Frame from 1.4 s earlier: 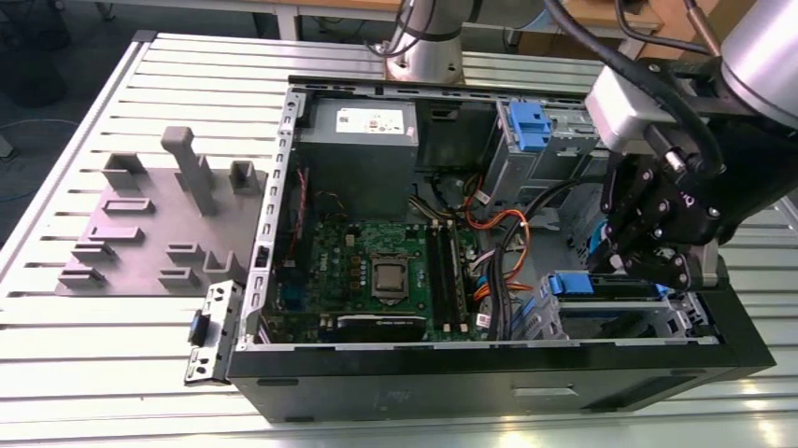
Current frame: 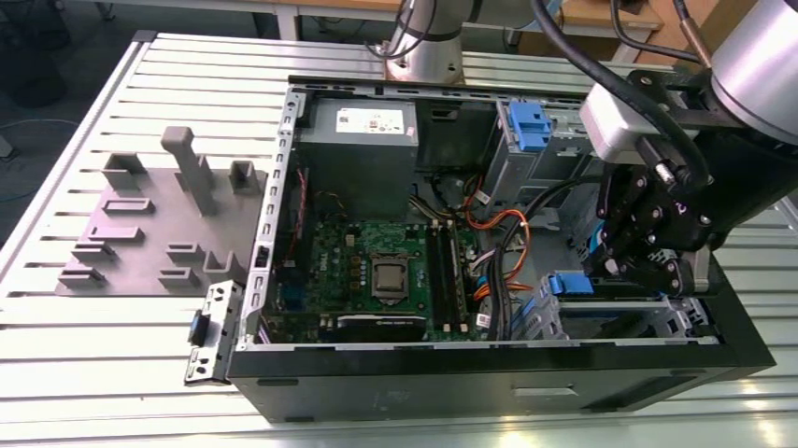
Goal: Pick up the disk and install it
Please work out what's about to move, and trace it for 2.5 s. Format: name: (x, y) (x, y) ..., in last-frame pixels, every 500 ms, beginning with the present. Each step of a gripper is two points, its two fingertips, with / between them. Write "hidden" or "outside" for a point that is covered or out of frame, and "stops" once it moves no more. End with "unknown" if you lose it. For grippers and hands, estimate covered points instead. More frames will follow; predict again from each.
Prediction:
gripper: (595, 270)/(596, 271) (596, 270)/(596, 271) (615, 271)/(615, 271) (638, 272)/(638, 273) (659, 275)/(660, 275) (667, 271)/(668, 271)

